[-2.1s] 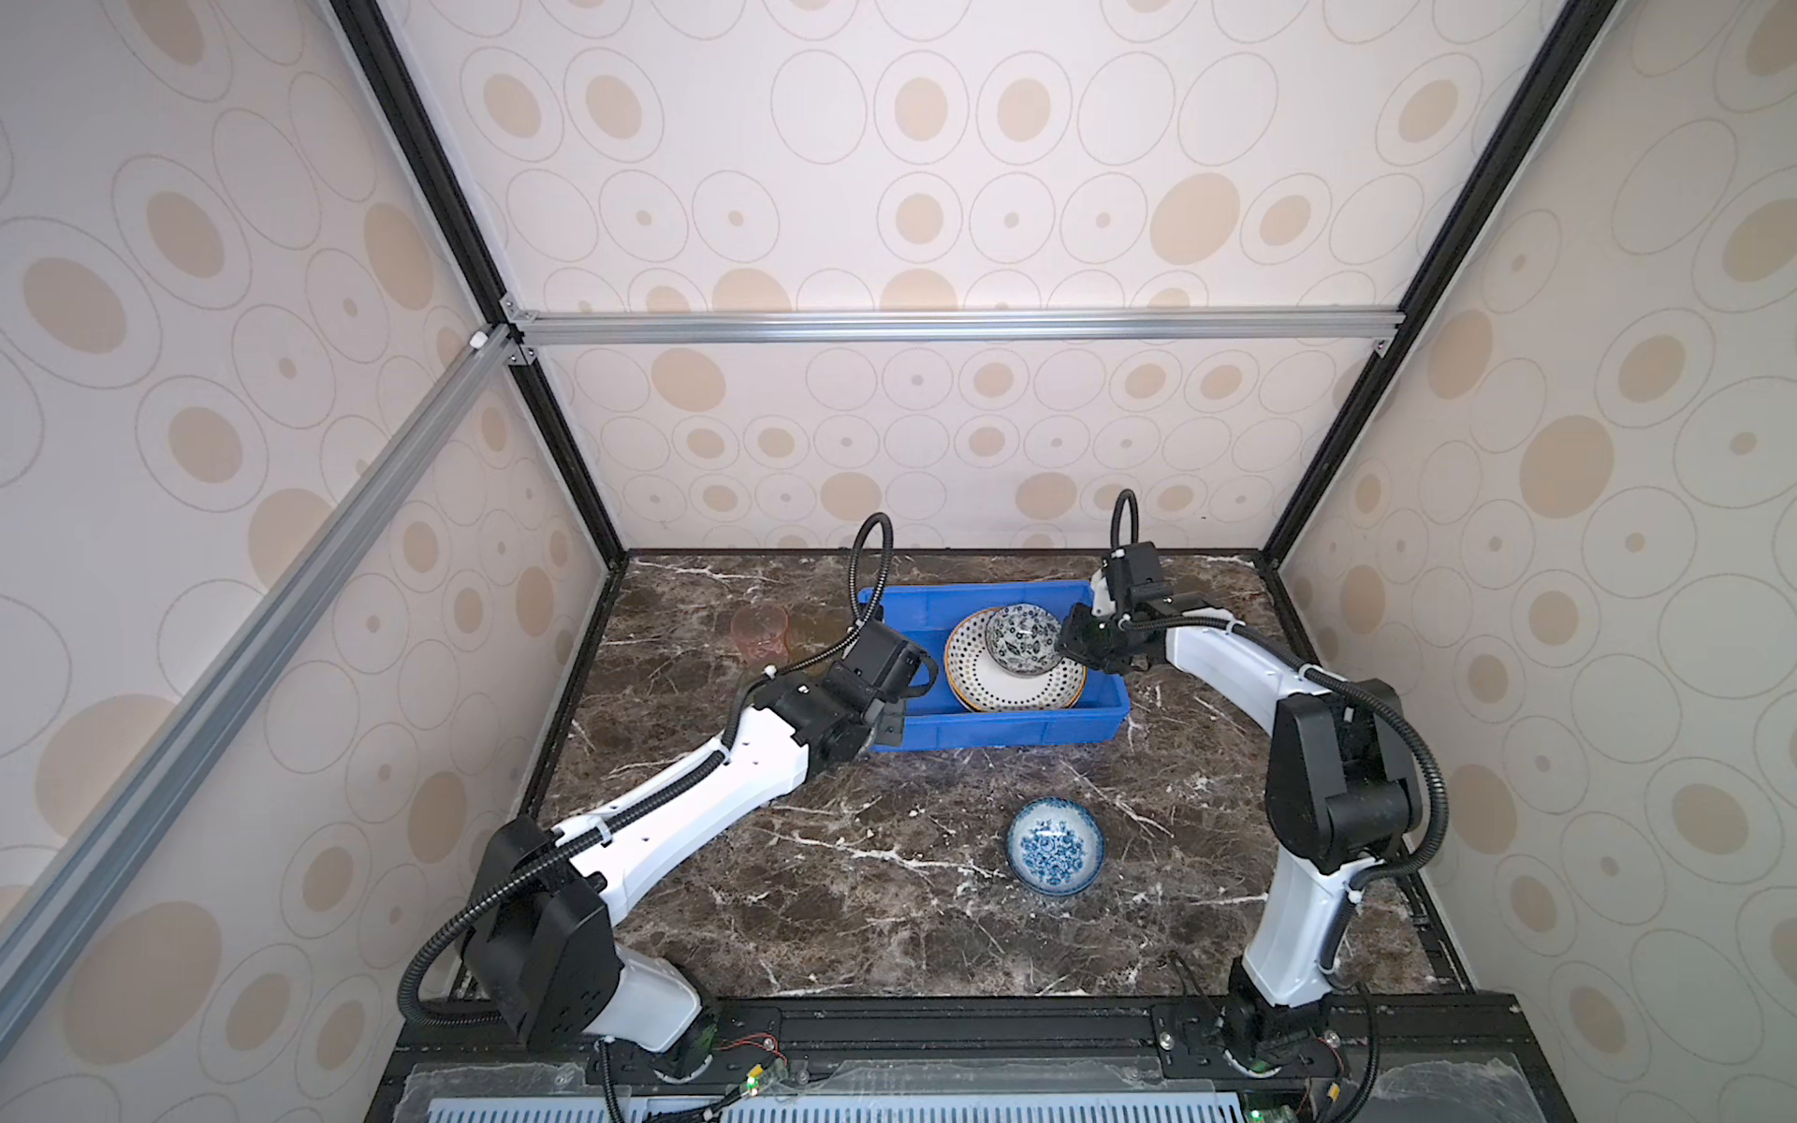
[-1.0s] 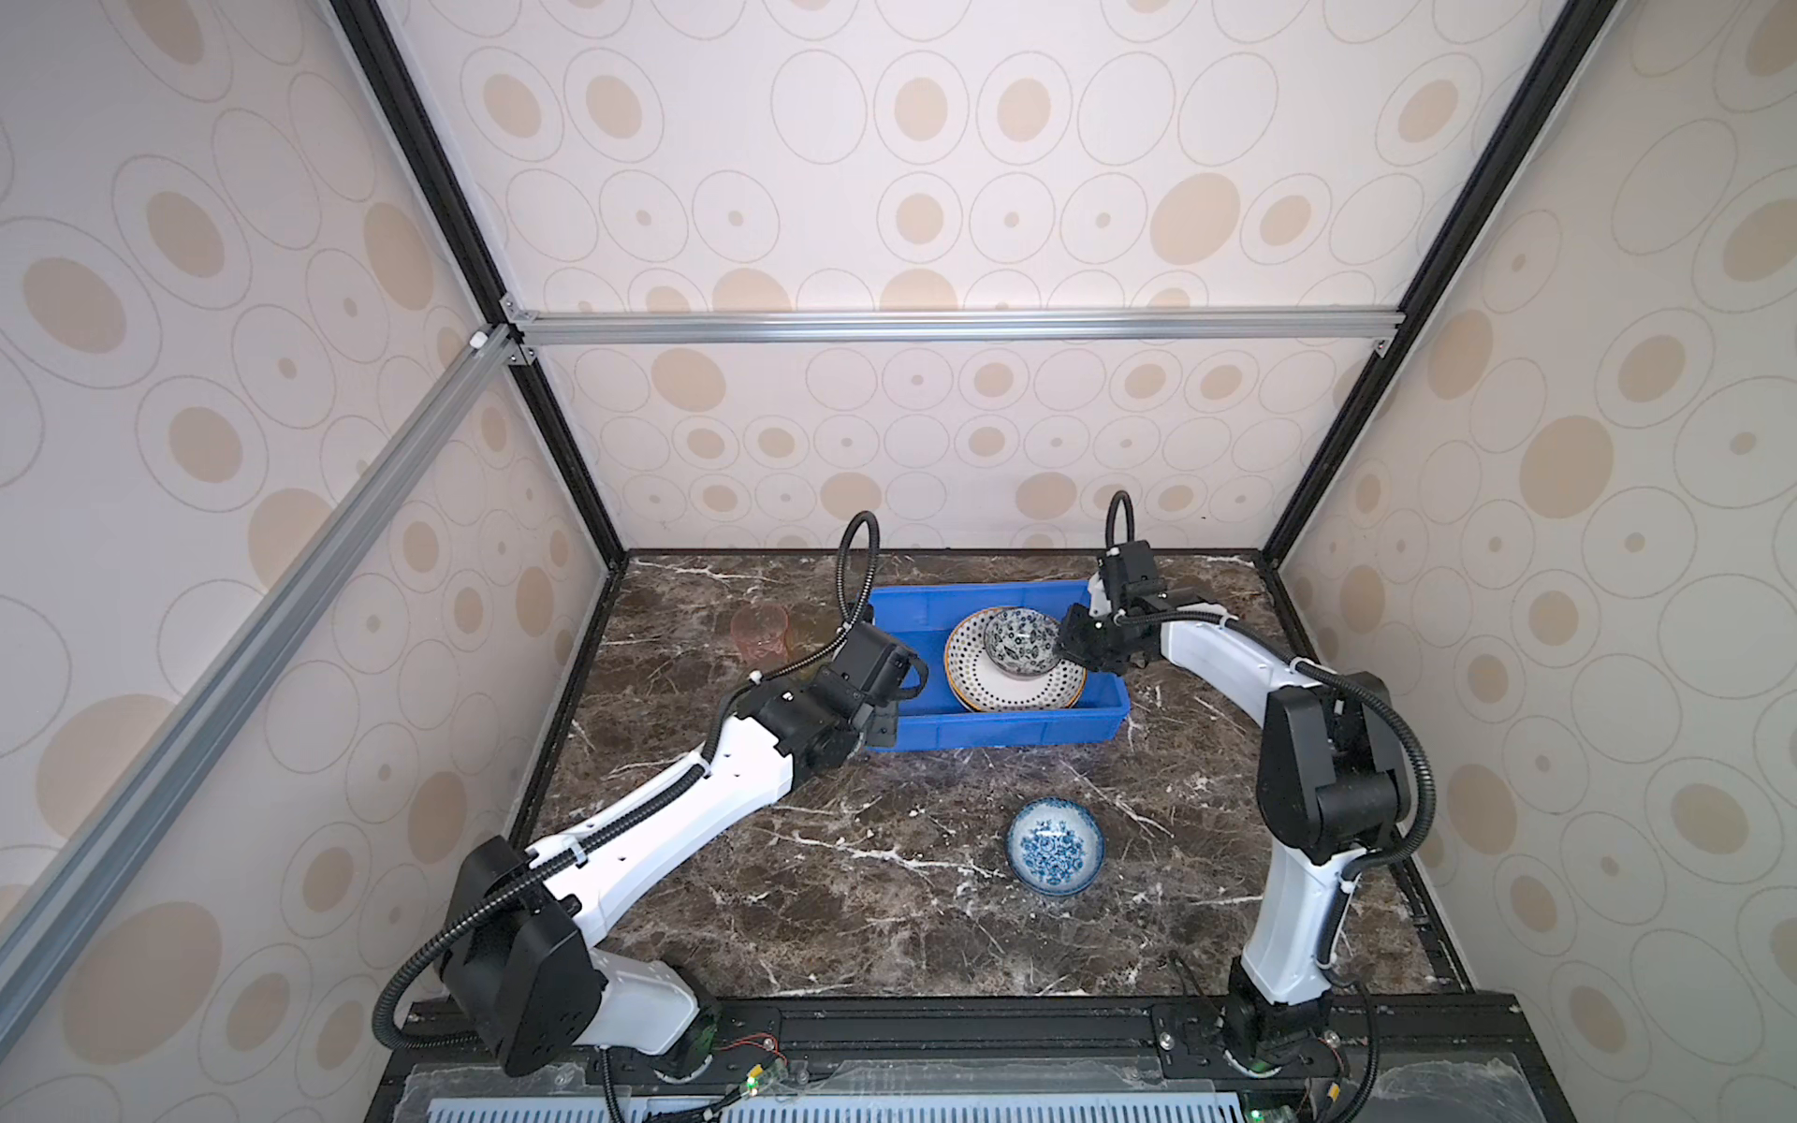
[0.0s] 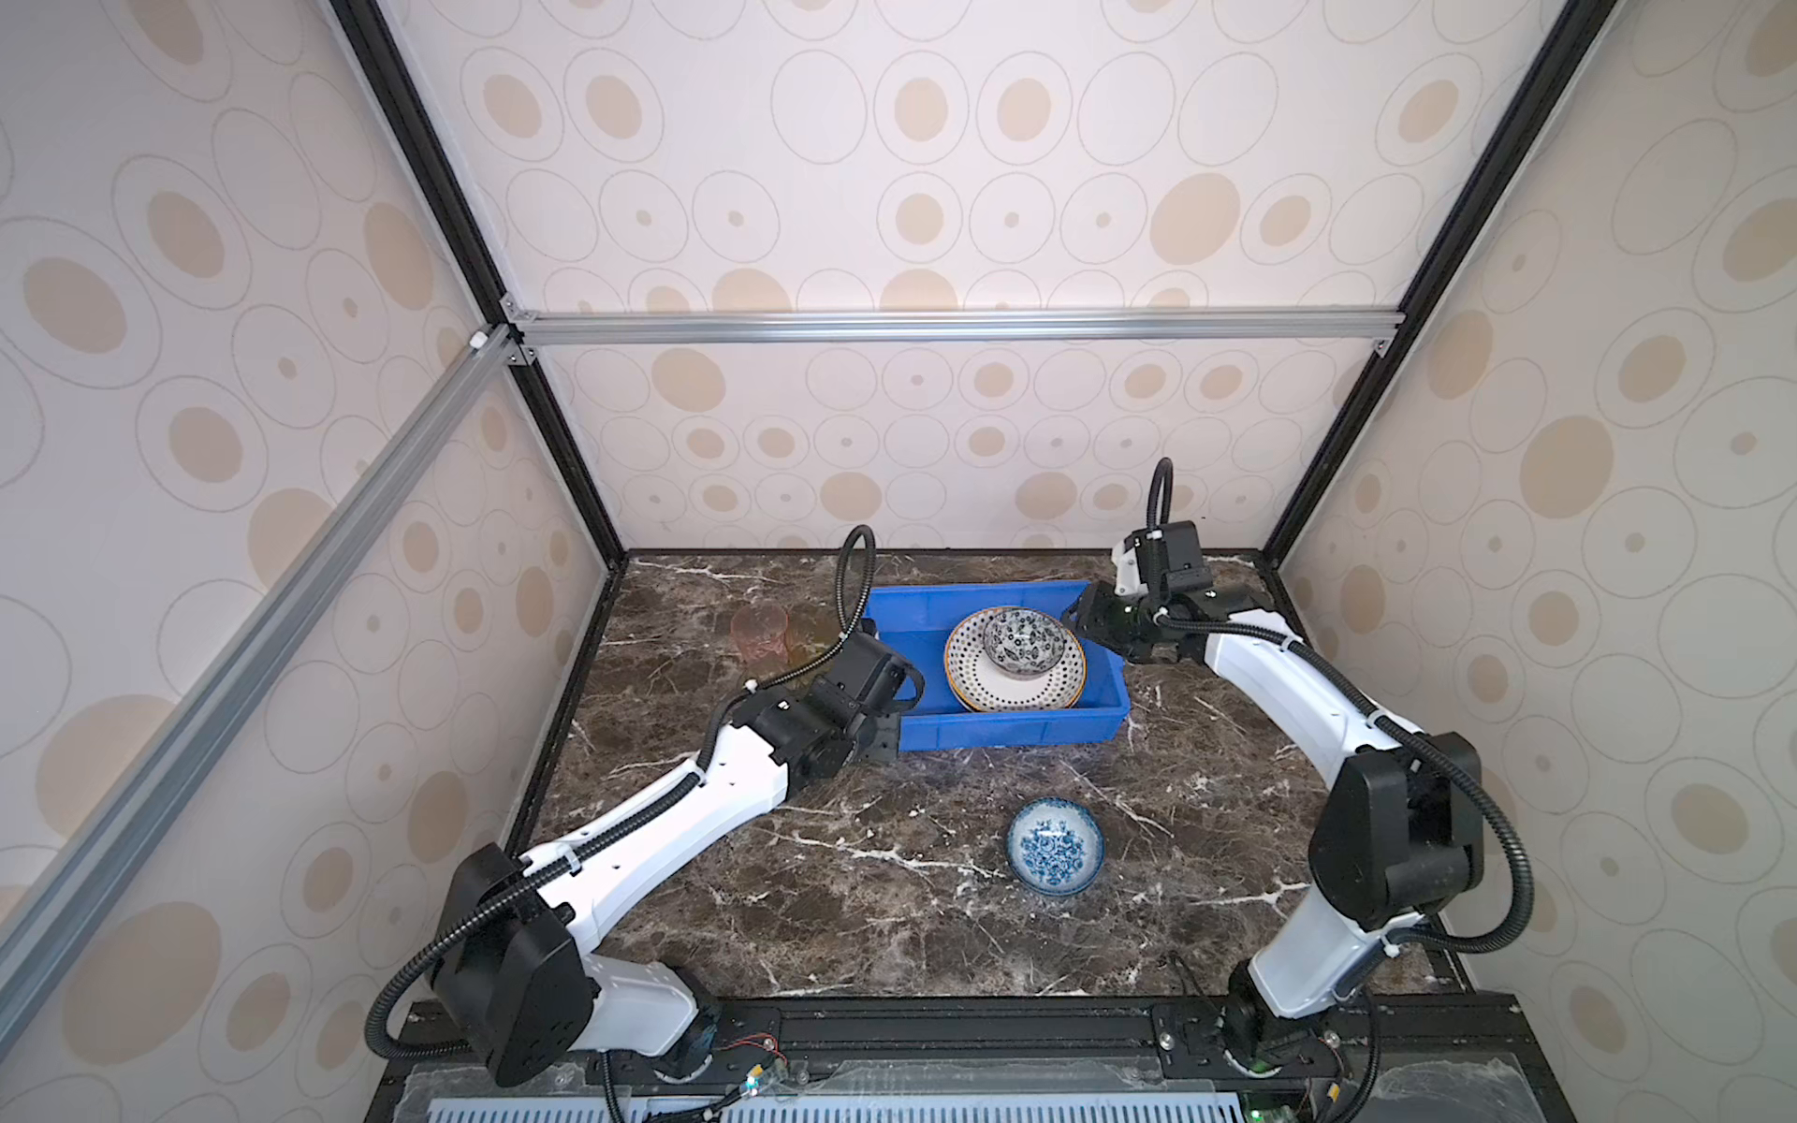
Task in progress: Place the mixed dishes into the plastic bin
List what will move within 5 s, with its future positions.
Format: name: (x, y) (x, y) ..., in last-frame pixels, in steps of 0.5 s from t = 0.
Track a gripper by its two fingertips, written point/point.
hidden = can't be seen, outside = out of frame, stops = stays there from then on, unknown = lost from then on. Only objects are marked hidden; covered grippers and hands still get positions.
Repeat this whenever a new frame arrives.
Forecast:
robot's left gripper: (857, 716)/(879, 718) (864, 742)/(886, 744) (884, 751)/(906, 753) (909, 763)/(931, 767) (959, 782)/(980, 788) (998, 793)/(1020, 802) (1010, 812)/(1031, 822) (1013, 821)/(1033, 831) (1014, 819)/(1031, 828) (1014, 819)/(1021, 823) (1014, 819)/(1016, 821)
robot's right gripper: (1062, 617)/(1087, 630) (1081, 648)/(1109, 660) (1088, 697)/(1118, 707) (1098, 725)/(1130, 733) (1096, 745)/(1127, 751) stops

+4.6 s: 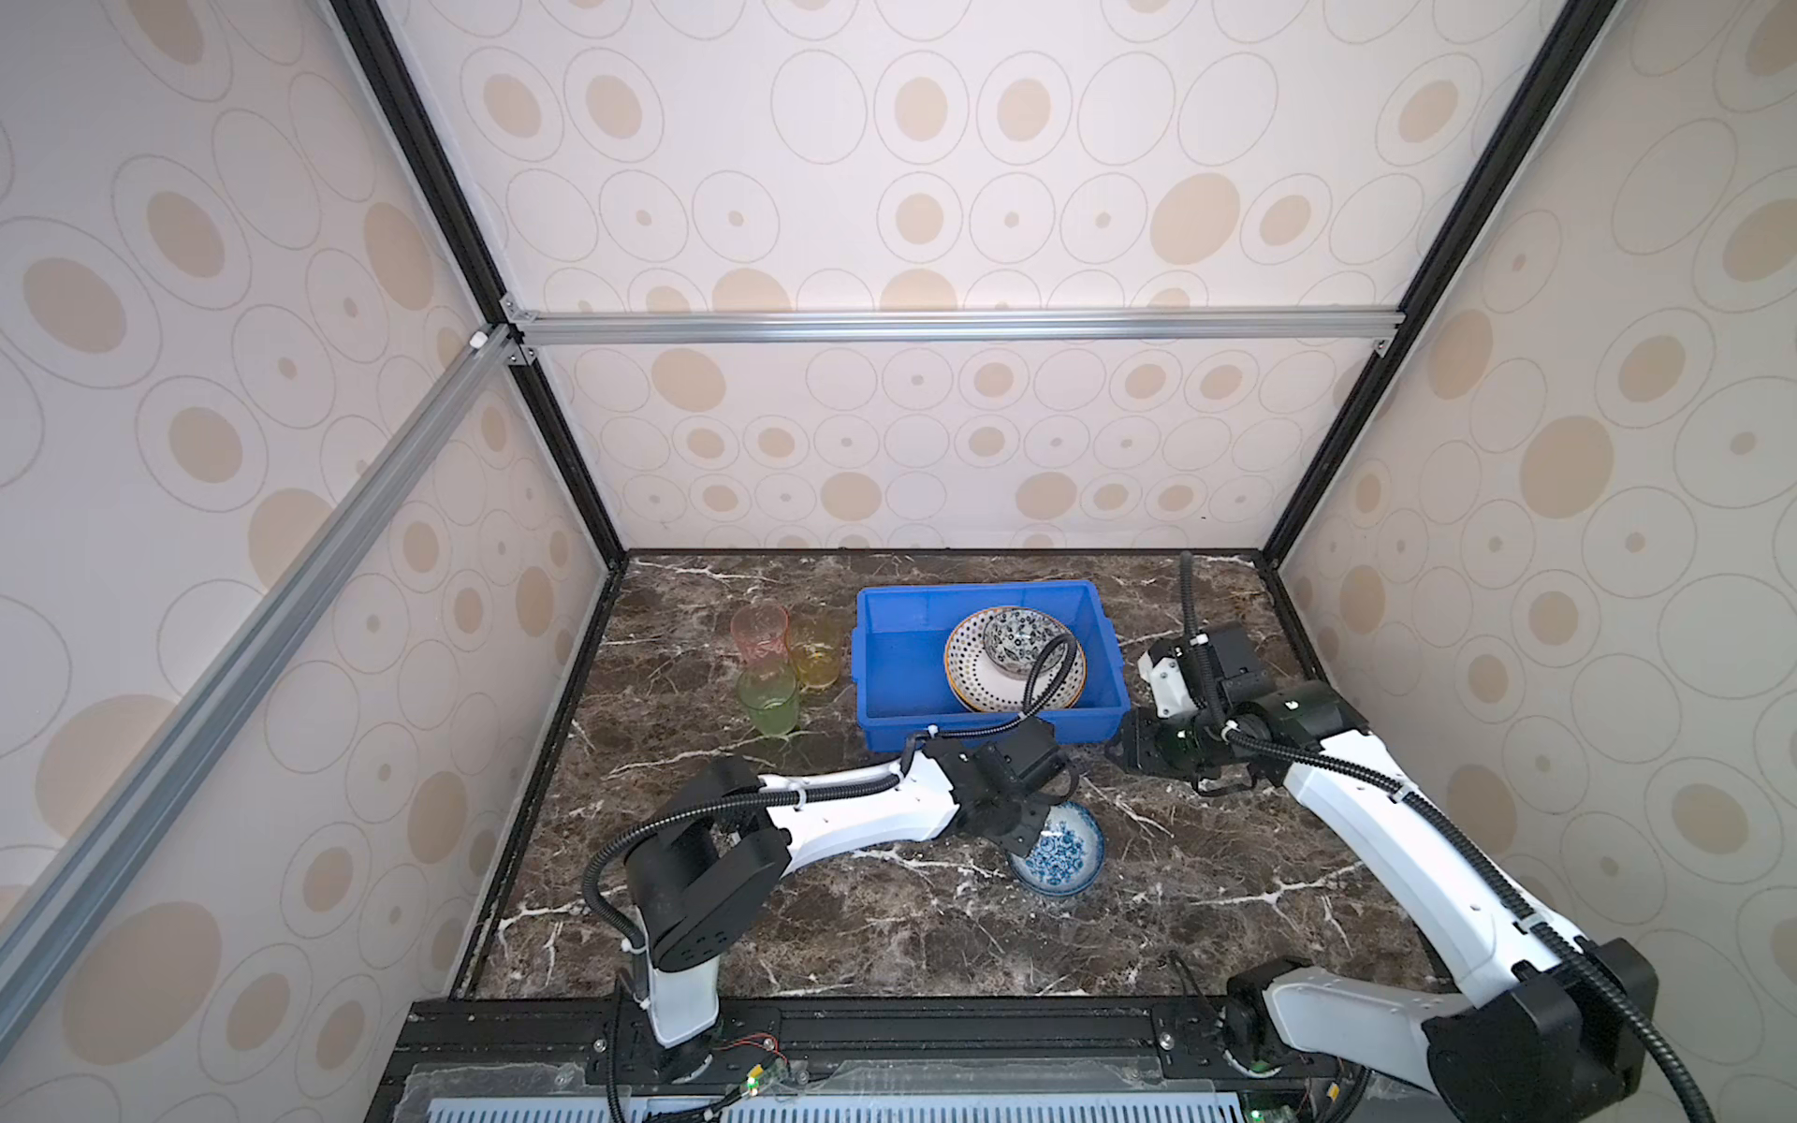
robot's right gripper: (1107, 752)/(1139, 757) (1107, 752)/(1139, 757) (1107, 752)/(1138, 757) (1105, 759)/(1135, 763) (1090, 786)/(1115, 788) (1077, 817)/(1101, 817) (1070, 811)/(1093, 809) (1065, 808)/(1084, 806) (1067, 812)/(1079, 810) stops

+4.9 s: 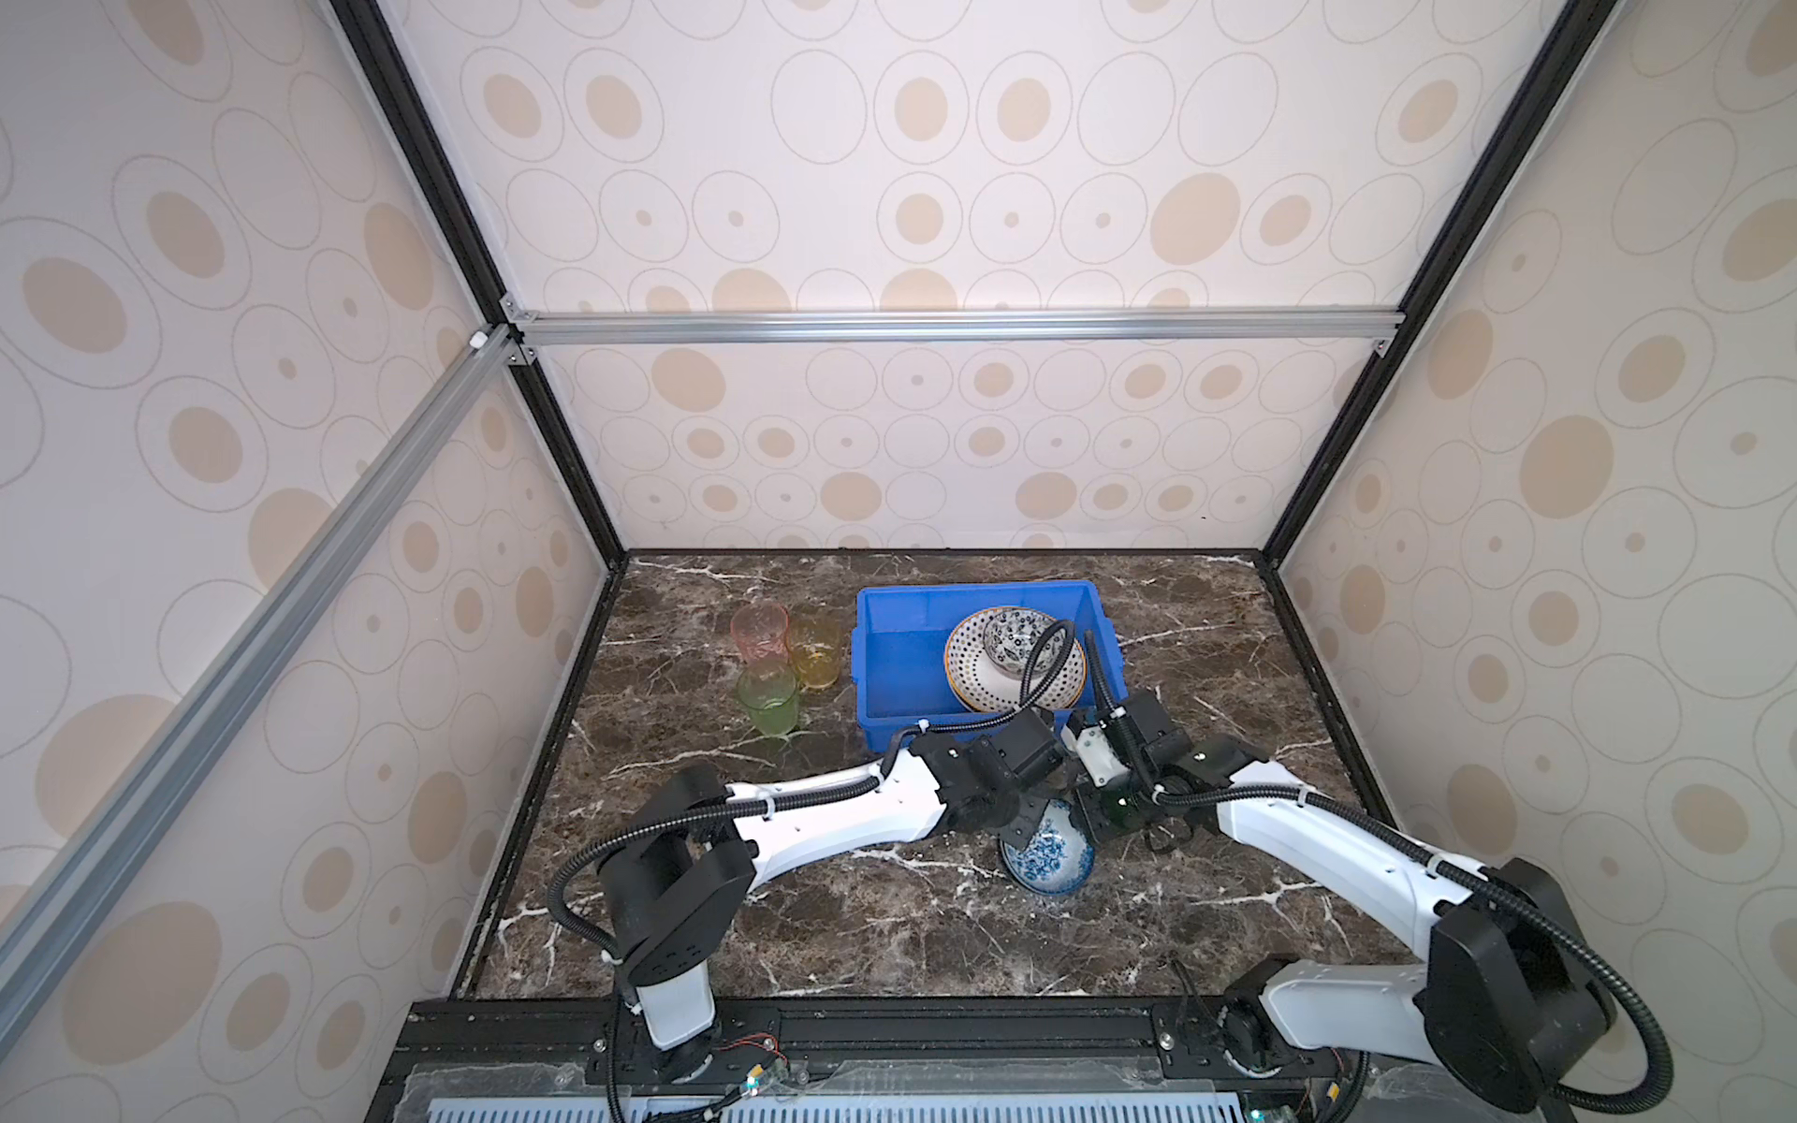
small blue floral bowl: (1045, 839) (1043, 832) (1042, 826) (1042, 814) (1039, 760) (1019, 679) (1022, 640) (1019, 623) (1017, 629) stops
robot's left gripper: (1017, 809)/(1018, 810) (1016, 800)/(1021, 802) (1016, 795)/(1027, 800) (1006, 792)/(1019, 797) (940, 740)/(956, 743) (900, 735)/(916, 737) (889, 727)/(904, 727) stops
robot's right gripper: (1074, 819)/(1080, 817) (1080, 822)/(1085, 821) (1084, 814)/(1087, 814) (1082, 803)/(1084, 803) (1088, 755)/(1091, 754) (1064, 678)/(1066, 678) (1064, 643)/(1067, 643) (1059, 627)/(1062, 628) (1058, 630)/(1060, 631) (1057, 641)/(1059, 641) (1051, 645)/(1053, 645)

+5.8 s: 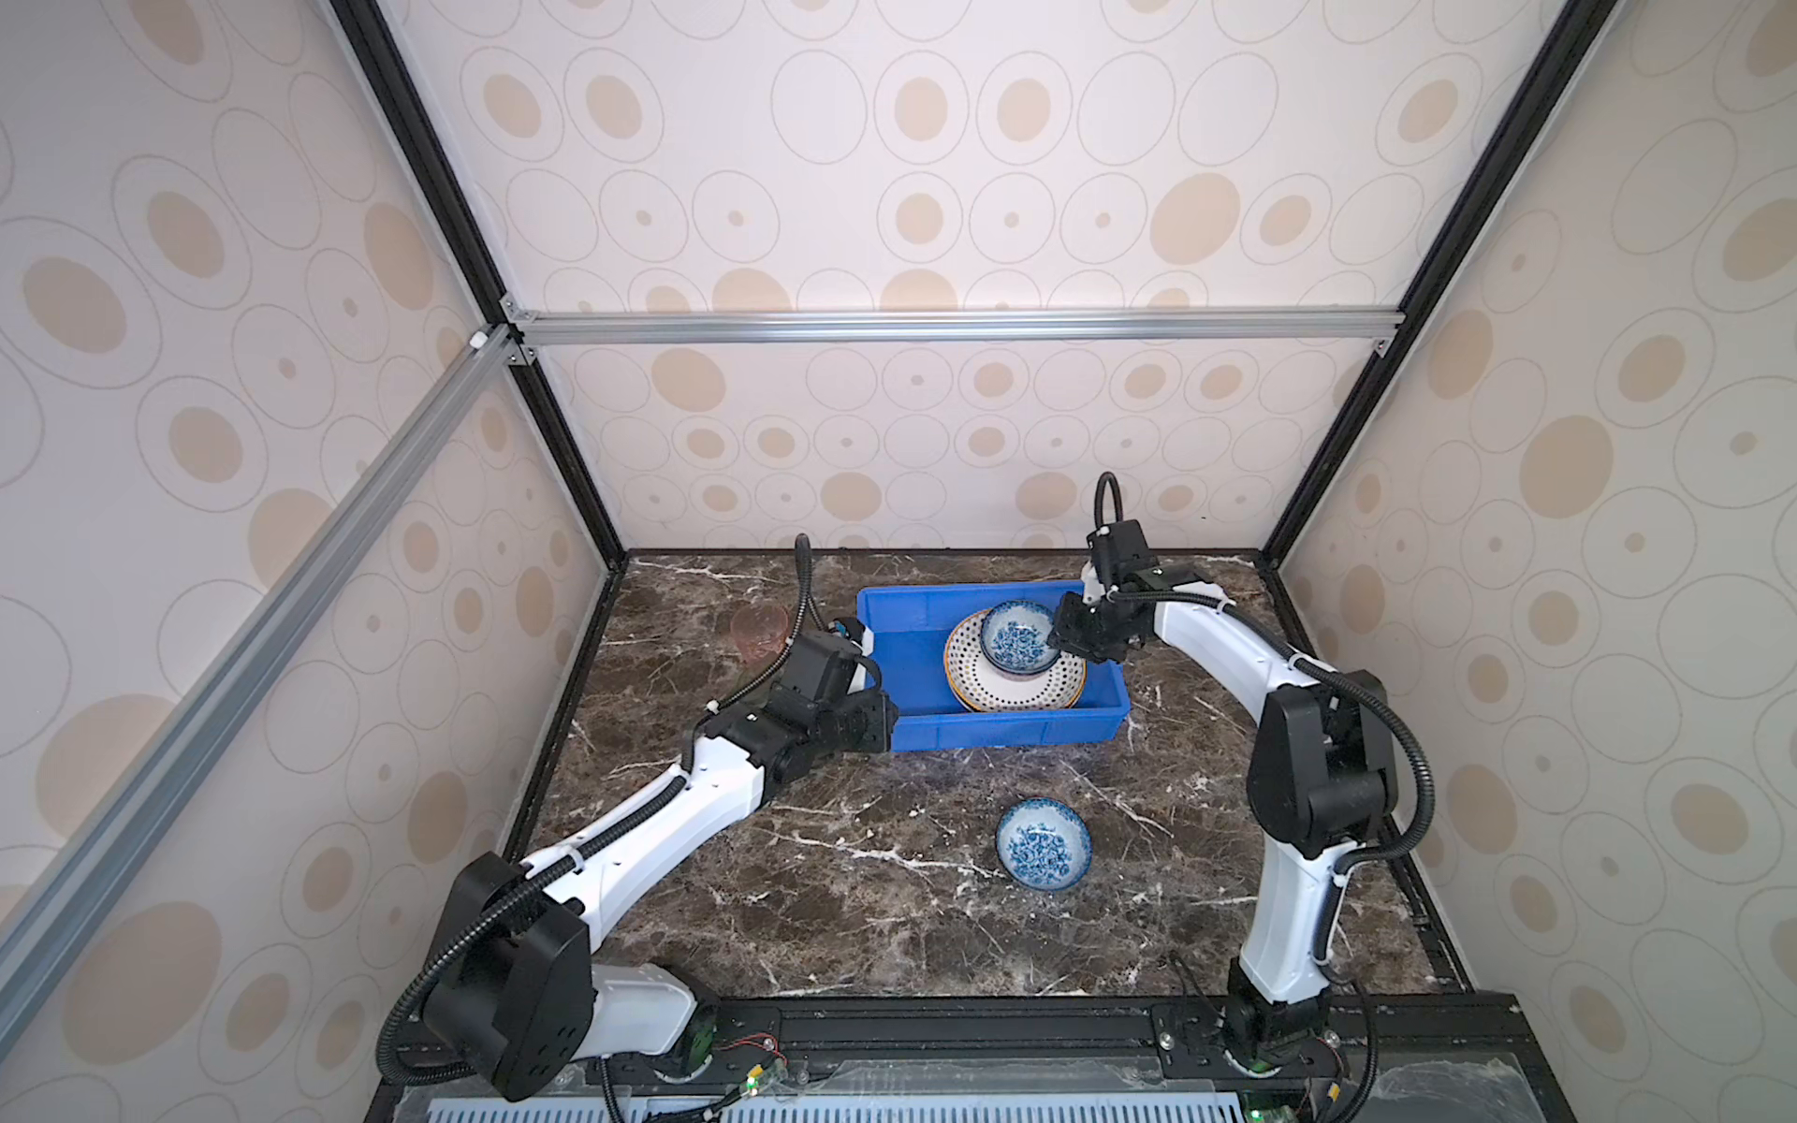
robot's left gripper: (878, 713)/(896, 713) (886, 734)/(905, 735) (921, 765)/(942, 770) (948, 784)/(969, 790) (968, 798)/(989, 805) (969, 806)/(990, 814) (970, 817)/(991, 825) (990, 824)/(1011, 833) (995, 828)/(1013, 837) (1005, 832)/(1017, 837) (1015, 832)/(1019, 834)
robot's right gripper: (1048, 641)/(1064, 648) (1056, 626)/(1082, 637) (1073, 651)/(1103, 663) (1095, 670)/(1129, 680) (1105, 689)/(1141, 696) (1109, 699)/(1146, 705) (1111, 711)/(1149, 716) stops

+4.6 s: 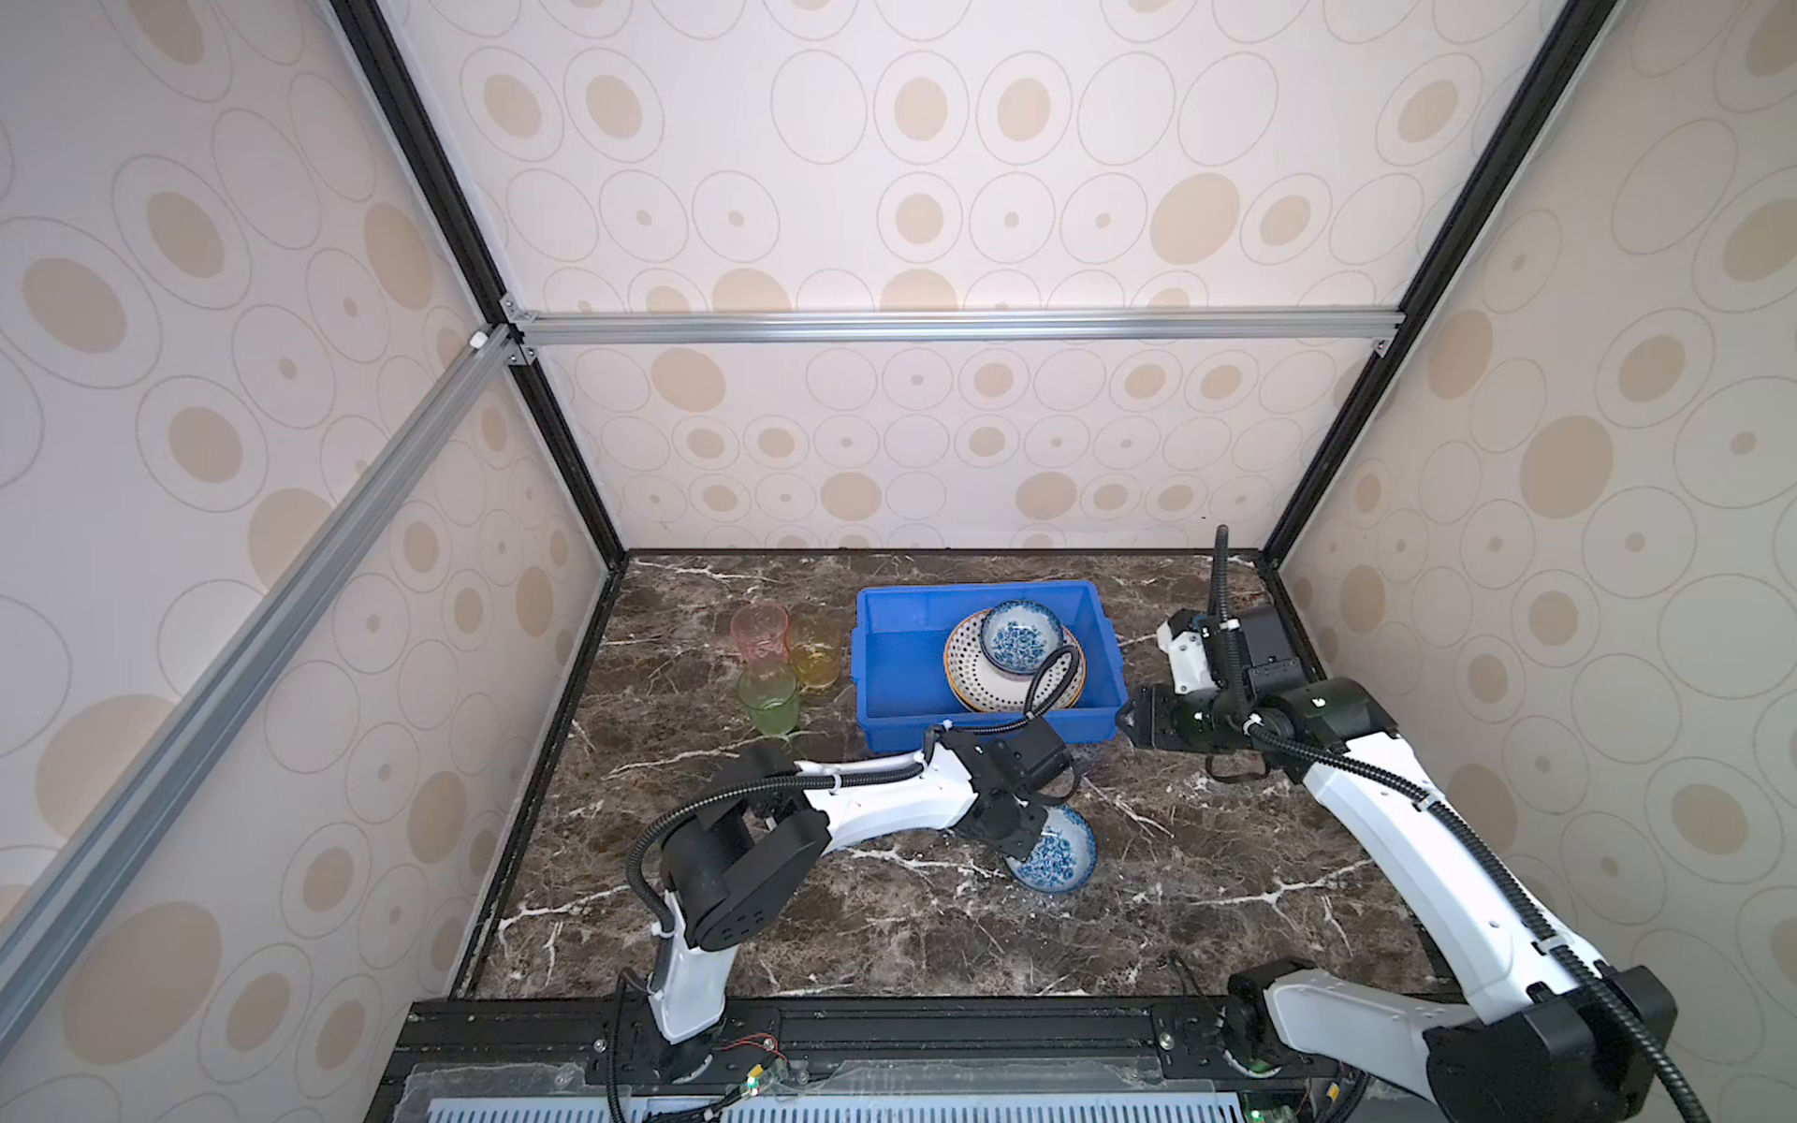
blue floral bowl: (1050, 848) (1053, 853) (1053, 853) (1044, 853) (1035, 853) (1033, 849) (1031, 836) (1017, 796) (999, 748) (1006, 706) (1017, 671)
robot's left gripper: (1006, 833)/(1015, 838) (1015, 832)/(1018, 834) (1015, 832)/(1018, 834) (1002, 835)/(1006, 837) (995, 830)/(998, 831) (995, 823)/(998, 824) (993, 808)/(997, 810) (977, 773)/(981, 775) (959, 731)/(962, 732) (965, 686)/(968, 687) (982, 651)/(986, 652)

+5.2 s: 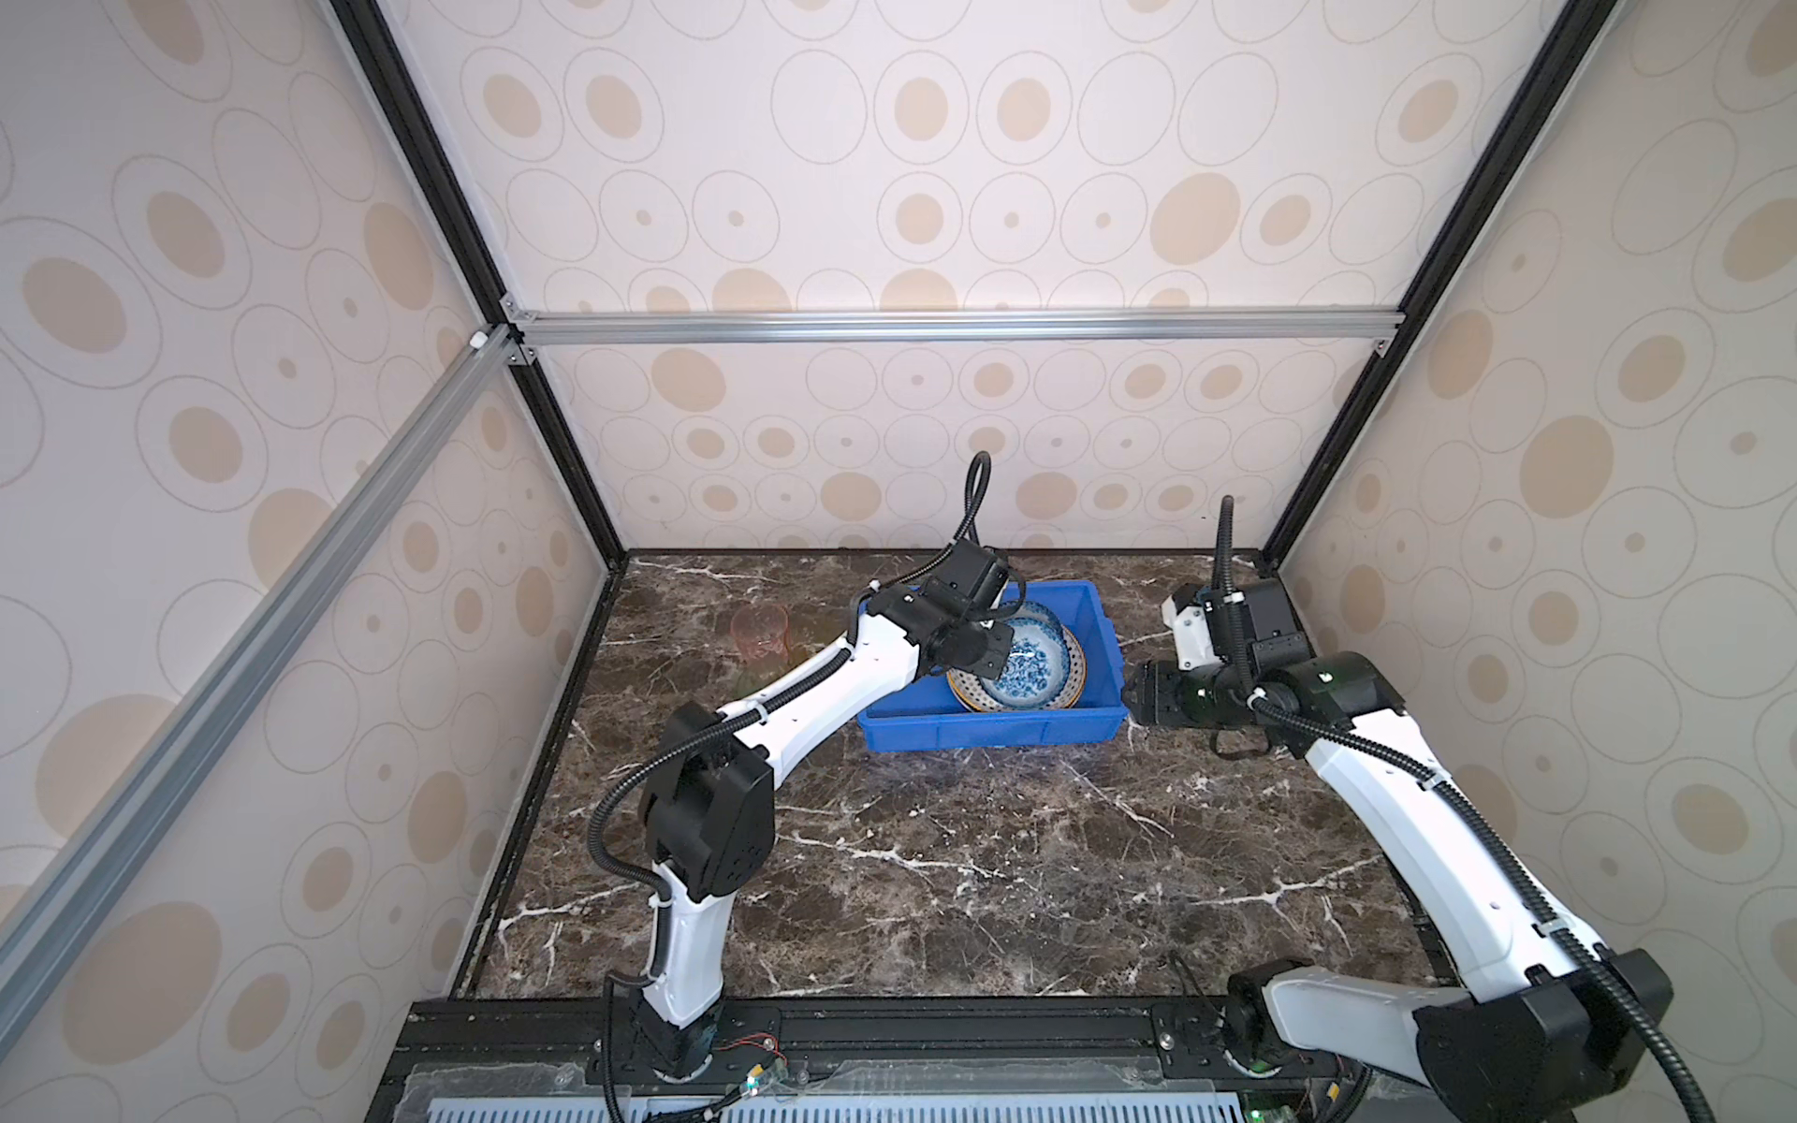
robot's left gripper: (985, 647)/(988, 648) (992, 638)/(995, 639) (988, 627)/(991, 627) stops

